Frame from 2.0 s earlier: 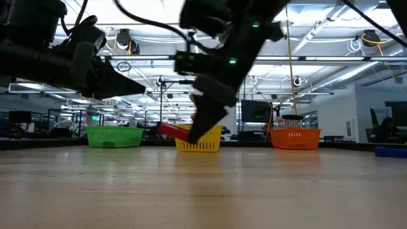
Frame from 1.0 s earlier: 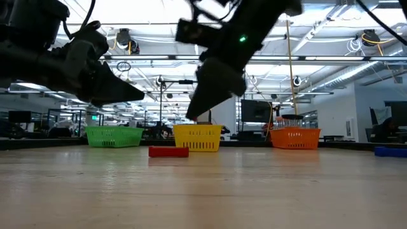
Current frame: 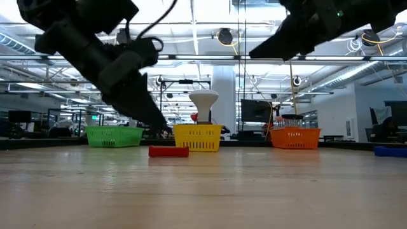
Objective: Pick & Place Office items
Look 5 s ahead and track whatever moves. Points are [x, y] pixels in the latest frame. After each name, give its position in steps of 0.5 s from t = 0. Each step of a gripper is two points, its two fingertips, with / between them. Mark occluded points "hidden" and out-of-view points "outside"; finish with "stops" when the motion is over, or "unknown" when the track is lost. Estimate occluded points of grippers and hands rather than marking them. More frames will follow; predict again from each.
red rectangular case: [169, 151] [169, 151] [169, 151] [169, 148] [152, 121] [121, 94] [110, 108] [106, 125] [105, 134] hidden hidden
robot's left gripper: [163, 125]/[166, 122] [161, 148]/[162, 151] [161, 150]/[161, 152] [159, 152]/[158, 154] [148, 125]/[149, 125] [112, 86]/[118, 84] [104, 111]/[112, 111] [96, 128]/[105, 128] [101, 134]/[110, 134] [97, 125]/[109, 125] [108, 106]/[112, 105]
robot's right gripper: [249, 53]/[249, 53] [248, 39]/[248, 39] stops

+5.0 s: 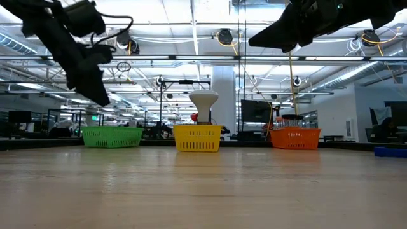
hourglass with blue sand: hidden hidden hidden hidden hidden hidden hidden hidden [50, 75] [192, 107] [202, 123]
robot's left gripper: [108, 106]/[112, 105] [76, 89]/[76, 88] outside outside outside outside outside outside [67, 59]/[49, 55] [185, 96]/[182, 95] [198, 111]/[195, 112]

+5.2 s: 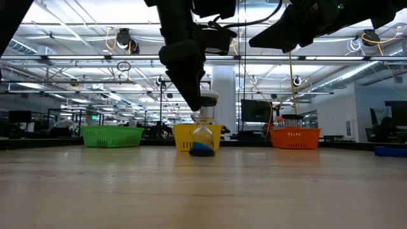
hourglass with blue sand: [202, 127] [201, 127] [201, 127] [201, 127] [201, 127] [201, 127] [201, 124] [215, 102] [279, 80] [297, 99] [307, 116]
robot's left gripper: [199, 110]/[196, 112] [181, 75]/[177, 74] [165, 68]/[165, 67] [148, 75]/[148, 75] [151, 59]/[151, 58] [151, 63]/[151, 61] [151, 64]/[151, 63] [150, 70]/[150, 68] stops
robot's right gripper: [249, 42]/[249, 42] [249, 42]/[249, 42] [246, 45]/[246, 45] [214, 70]/[217, 75] [197, 82]/[208, 89] [189, 101]/[203, 105] [190, 111]/[200, 114] [211, 82]/[217, 87] [283, 70]/[288, 73] [305, 94]/[313, 94] [304, 101]/[311, 102]

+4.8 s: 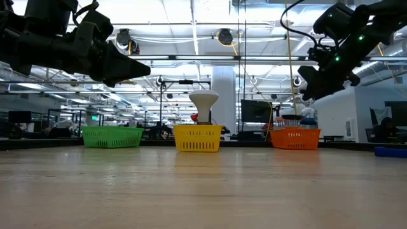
blue rectangular case: [393, 152] [393, 152] [393, 152] [393, 152] [393, 152] [393, 152] [393, 152] [393, 152] [363, 136] [256, 119] [174, 133]
hourglass with blue sand: [308, 111] [307, 124] [307, 126] stops
robot's left gripper: [150, 70]/[150, 68] [150, 70]/[150, 68] [150, 70]/[150, 68] [150, 69]/[150, 68] [151, 62]/[151, 61] [151, 86]/[151, 86] [150, 91]/[151, 91] [150, 92]/[150, 91] [150, 93]/[150, 92] [147, 101]/[148, 101] [147, 103]/[147, 103]
robot's right gripper: [304, 98]/[311, 98] [302, 109]/[309, 109] [300, 117]/[309, 117] [297, 111]/[309, 110] [303, 96]/[309, 97] [325, 112]/[326, 112] [371, 131]/[375, 132] [392, 151]/[396, 147] [377, 153]/[378, 152] [245, 105]/[246, 108] [150, 133]/[152, 130]

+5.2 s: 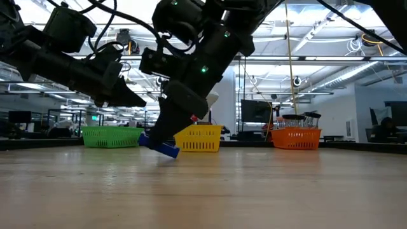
blue rectangular case: [159, 146] [150, 153] [150, 153] [150, 153] [150, 153] [150, 152] [136, 123] [114, 87] [111, 113] hidden hidden
robot's left gripper: [146, 103]/[147, 103] [147, 103]/[147, 102] [146, 97]/[146, 97] [141, 105]/[143, 98] [152, 137]/[161, 136] [147, 154]/[152, 157] [138, 132]/[141, 134] [113, 87]/[119, 88] [113, 116]/[120, 117] [115, 133]/[122, 133] [113, 123]/[122, 122]
robot's right gripper: [147, 144]/[149, 140] [165, 94]/[169, 91] [226, 62]/[226, 62] [242, 45]/[242, 45] stops

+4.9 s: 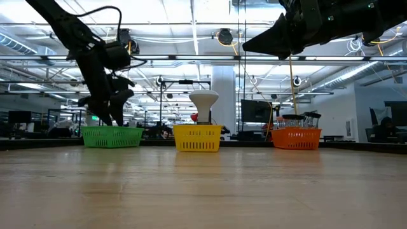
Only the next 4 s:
purple and white charger: hidden hidden hidden hidden [378, 164] [360, 163] [355, 162] [353, 162] [350, 161]
robot's left gripper: [113, 127]/[123, 127] [129, 102]/[132, 101] [138, 95]/[137, 94] [136, 107]/[136, 107] [136, 107]/[135, 107] [131, 105]/[131, 105] stops
robot's right gripper: [242, 45]/[242, 45] [253, 57]/[253, 57] [356, 82]/[356, 82] outside outside [404, 166]/[395, 163] outside outside/[377, 160] [353, 147]/[339, 154]

